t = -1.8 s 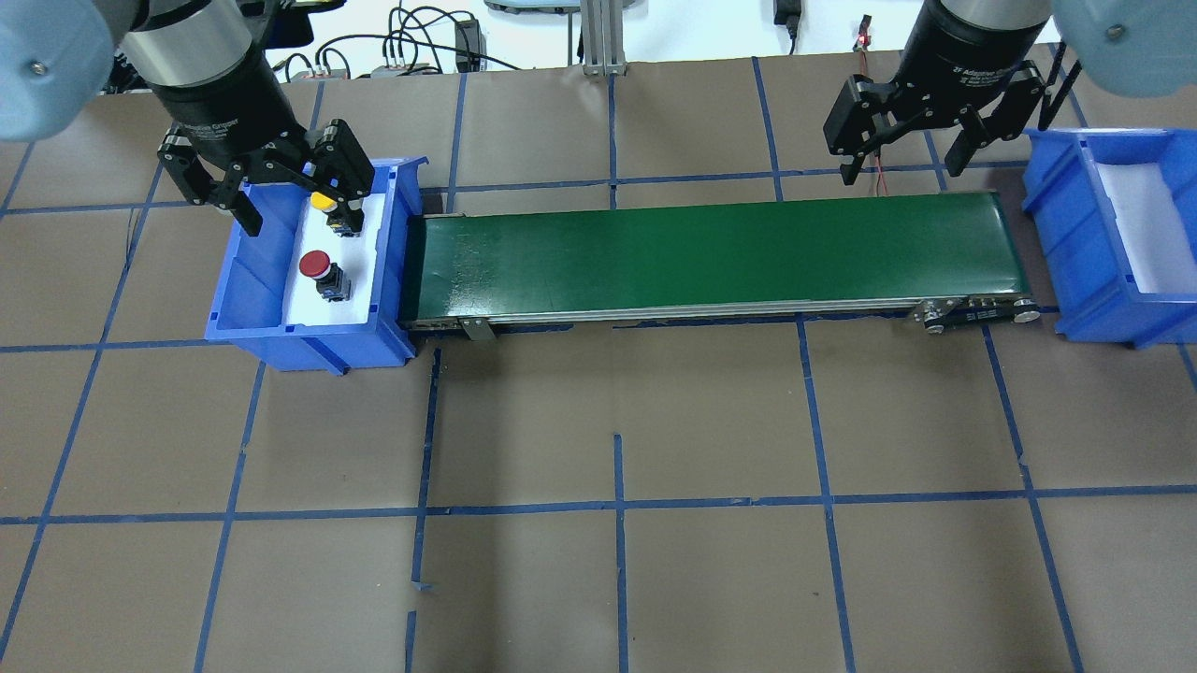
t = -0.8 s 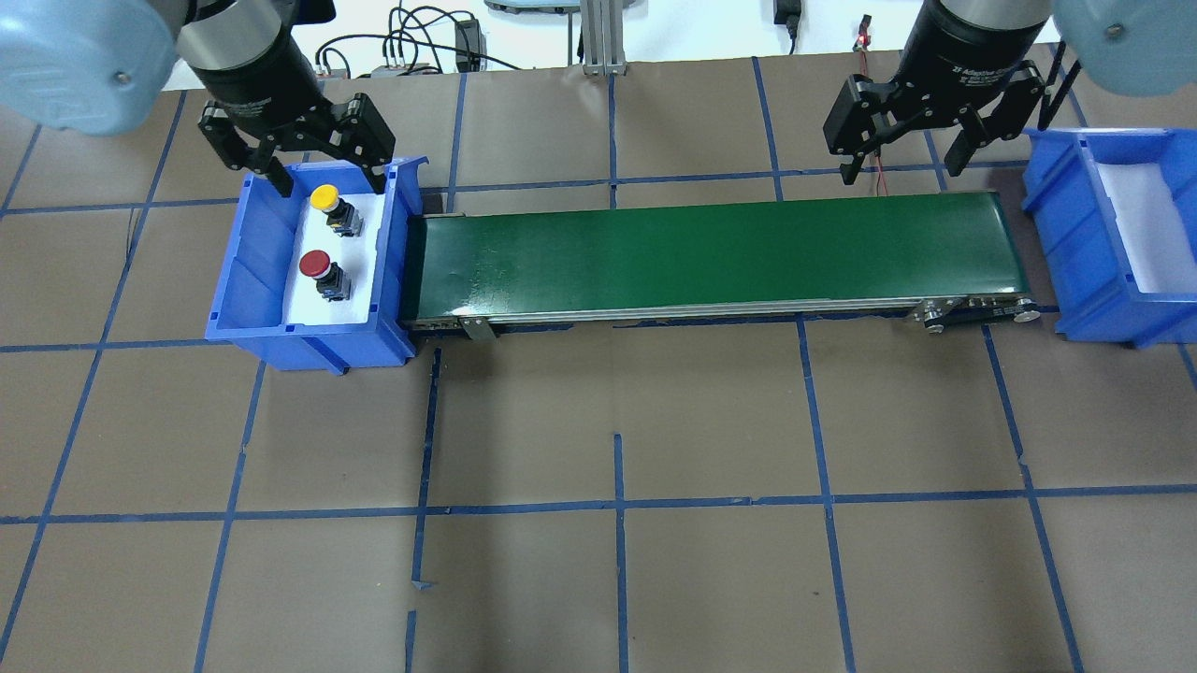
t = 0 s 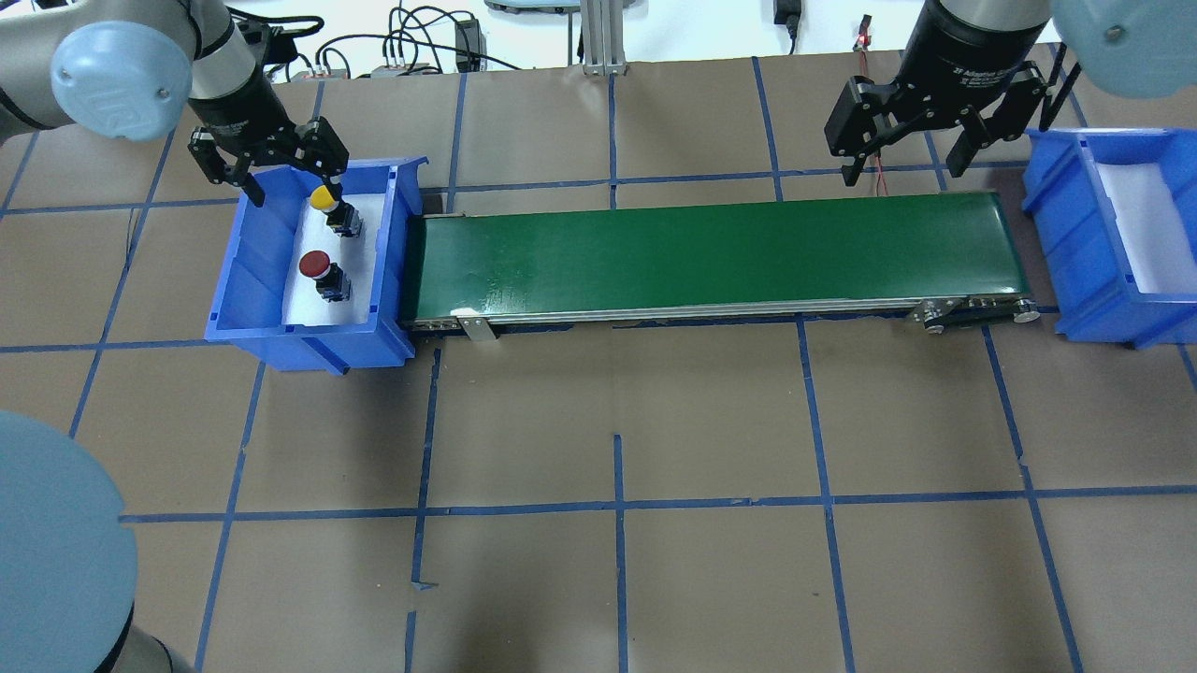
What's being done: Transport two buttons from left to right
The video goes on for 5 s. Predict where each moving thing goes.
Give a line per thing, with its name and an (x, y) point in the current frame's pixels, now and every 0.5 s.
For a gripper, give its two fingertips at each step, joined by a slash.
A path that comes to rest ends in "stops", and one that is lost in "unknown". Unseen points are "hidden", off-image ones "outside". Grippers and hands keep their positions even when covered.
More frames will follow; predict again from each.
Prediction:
red push button: (325, 275) (325, 275) (325, 274) (323, 264) (320, 251) (314, 221) (397, 196) (461, 201) (490, 234) (497, 236) (505, 237)
robot's left gripper: (263, 199)/(335, 194) (287, 245)/(354, 240) (298, 264)/(359, 261) (309, 268)/(349, 266) (308, 247)/(334, 246) (317, 181)/(344, 177) (416, 176)/(444, 173) (469, 210)/(495, 210) (475, 232)/(503, 231) (439, 207)/(506, 205) (329, 162)/(397, 159)
robot's right gripper: (850, 181)/(946, 173) (848, 179)/(944, 172) (848, 179)/(944, 171) (849, 177)/(945, 169) (850, 175)/(946, 166) (859, 173)/(957, 163) (858, 162)/(954, 151) (859, 164)/(955, 153) (867, 169)/(965, 156) (870, 177)/(964, 157) (886, 195)/(959, 157)

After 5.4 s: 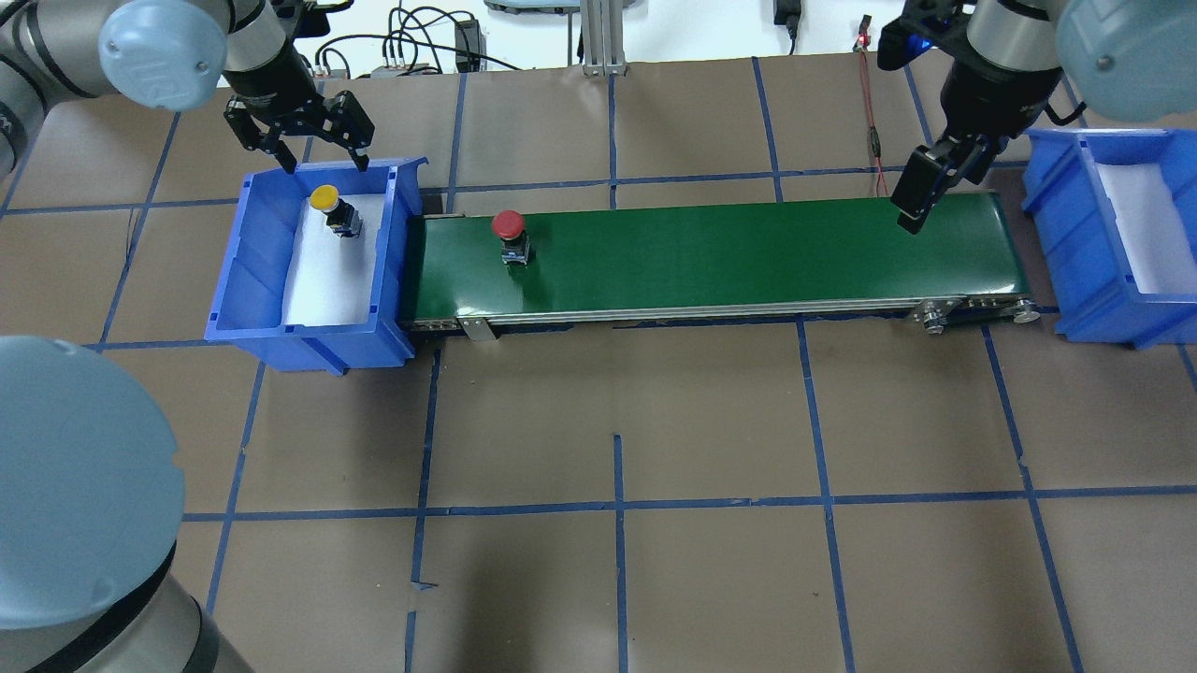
red push button: (511, 237) (524, 236) (534, 236) (544, 236) (554, 235) (565, 234) (575, 234) (585, 234) (595, 234) (605, 234) (617, 233)
yellow push button: (337, 211) (337, 211) (336, 211) (329, 204) (326, 182) (392, 176) (460, 211) (474, 226) (480, 231) (488, 234) (499, 234)
robot's left gripper: (287, 169)/(352, 169) (304, 191)/(363, 193) (310, 205)/(360, 207) (318, 205)/(340, 205) (304, 181)/(328, 182) (378, 180)/(405, 180) (453, 214)/(479, 213) (461, 233)/(486, 231) (451, 229)/(490, 227) (418, 192)/(488, 185) (341, 158)/(419, 151)
robot's right gripper: (916, 233)/(968, 187) (939, 247)/(967, 189) (952, 252)/(958, 186) (954, 261)/(942, 196) (953, 268)/(937, 204) stops

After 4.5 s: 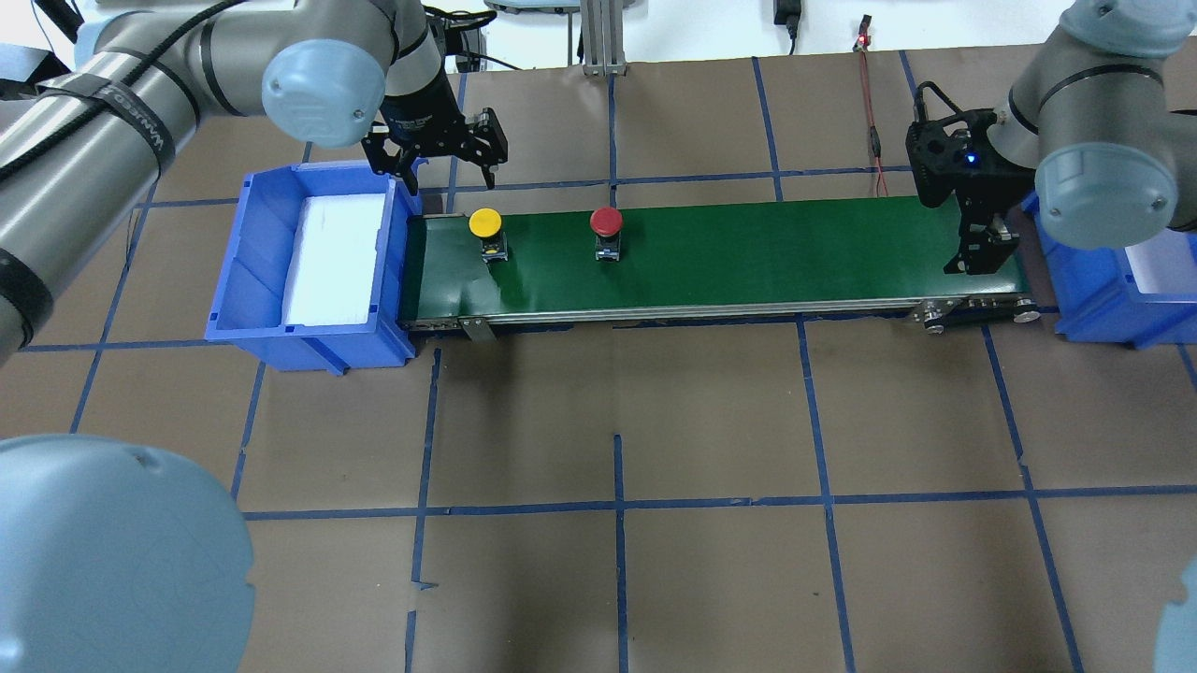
red push button: (606, 234) (617, 233) (629, 232) (639, 232) (650, 232) (661, 231) (672, 230) (684, 230) (695, 230) (705, 230) (716, 228)
yellow push button: (488, 234) (500, 234) (511, 234) (522, 234) (532, 234) (543, 233) (554, 232) (564, 232) (575, 232) (585, 232) (597, 230)
robot's left gripper: (416, 189)/(487, 183) (334, 158)/(413, 151) (270, 156)/(362, 149) (290, 168)/(383, 165) (284, 173)/(377, 170) stops
robot's right gripper: (949, 270)/(932, 206) (948, 271)/(931, 208) (949, 267)/(932, 204) (950, 266)/(932, 203) (954, 246)/(937, 183) (950, 242)/(933, 181) (950, 242)/(933, 181) (948, 254)/(931, 193) stops

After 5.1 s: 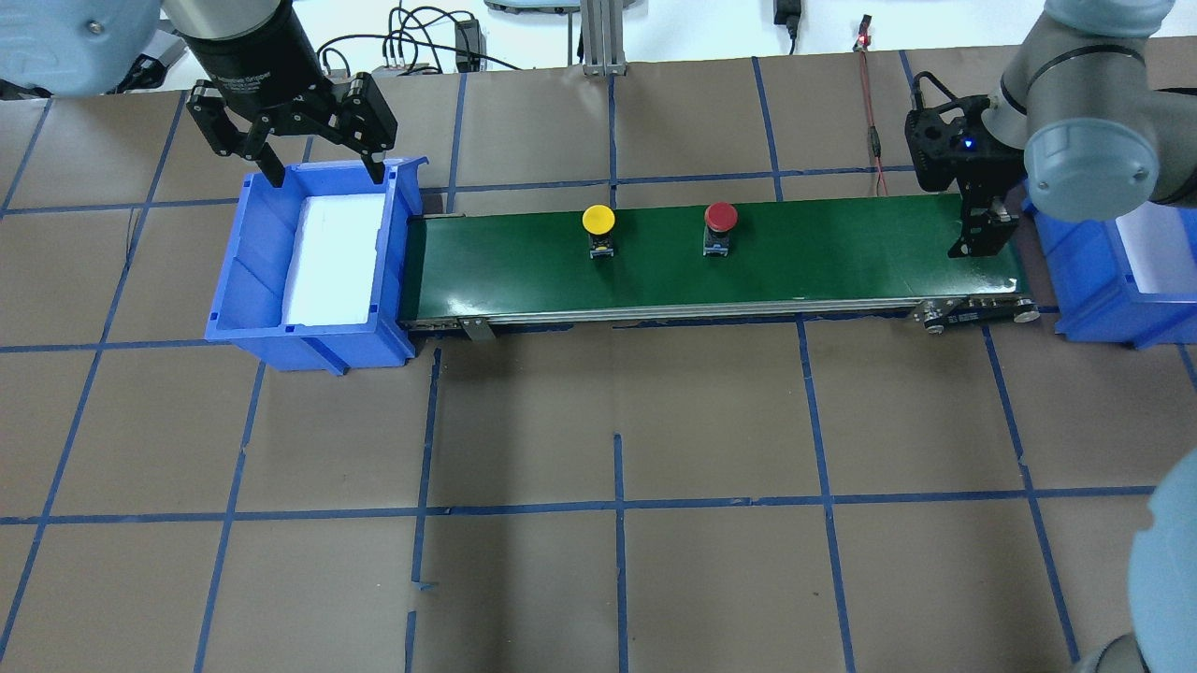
red push button: (718, 228) (730, 228) (742, 228) (754, 228) (764, 227) (774, 226) (786, 226) (797, 225) (808, 224) (819, 224) (830, 224)
yellow push button: (598, 230) (610, 230) (622, 230) (634, 230) (644, 229) (654, 228) (664, 228) (676, 227) (688, 226) (699, 226) (710, 226)
robot's right gripper: (954, 255)/(936, 194) (952, 251)/(934, 191) (946, 249)/(929, 188) (934, 257)/(918, 195) (917, 256)/(900, 195) (922, 247)/(904, 186) (924, 247)/(906, 186) (936, 245)/(916, 186) stops

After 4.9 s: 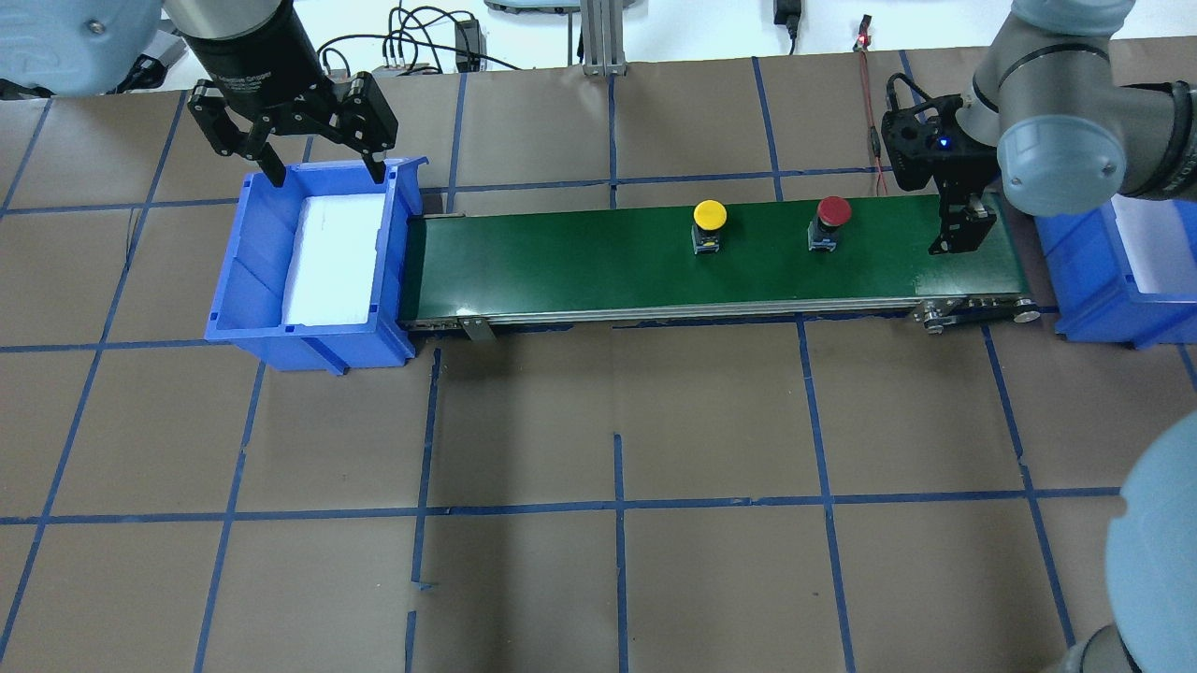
red push button: (829, 224) (838, 224) (848, 223) (858, 223) (871, 222) (883, 221) (894, 221) (904, 219) (919, 212) (935, 205) (951, 197)
yellow push button: (709, 226) (718, 226) (727, 225) (737, 224) (749, 224) (762, 224) (772, 223) (782, 222) (793, 222) (803, 221) (814, 221)
robot's right gripper: (934, 251)/(914, 192) (934, 257)/(917, 198) (934, 257)/(919, 197) (934, 254)/(921, 194) (931, 258)/(919, 199) (930, 257)/(919, 199) (930, 257)/(918, 198) (930, 257)/(919, 198) (931, 256)/(919, 198) (934, 239)/(930, 217) (948, 222)/(944, 199)

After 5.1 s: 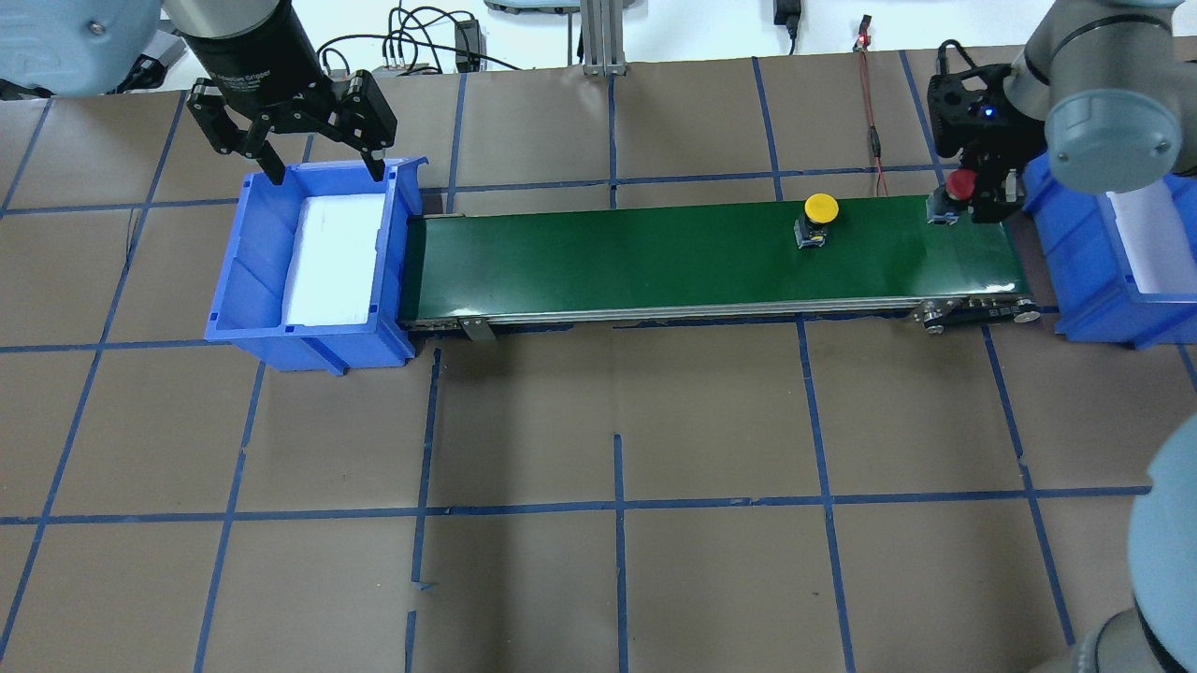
red push button: (954, 196) (1054, 195) (1153, 193) (1171, 227) stops
yellow push button: (816, 221) (827, 220) (838, 219) (849, 219) (861, 219) (869, 218) (879, 217) (890, 217) (900, 216) (911, 215) (921, 215)
robot's right gripper: (959, 215)/(955, 191) (1109, 163)/(1104, 138) (1182, 191)/(1174, 167) (1187, 239)/(1179, 217) (1190, 247)/(1177, 215) (1191, 205)/(1163, 146) (1073, 199)/(1045, 142) (1007, 215)/(983, 159) (966, 226)/(945, 170) (946, 232)/(926, 176) (942, 243)/(922, 188)

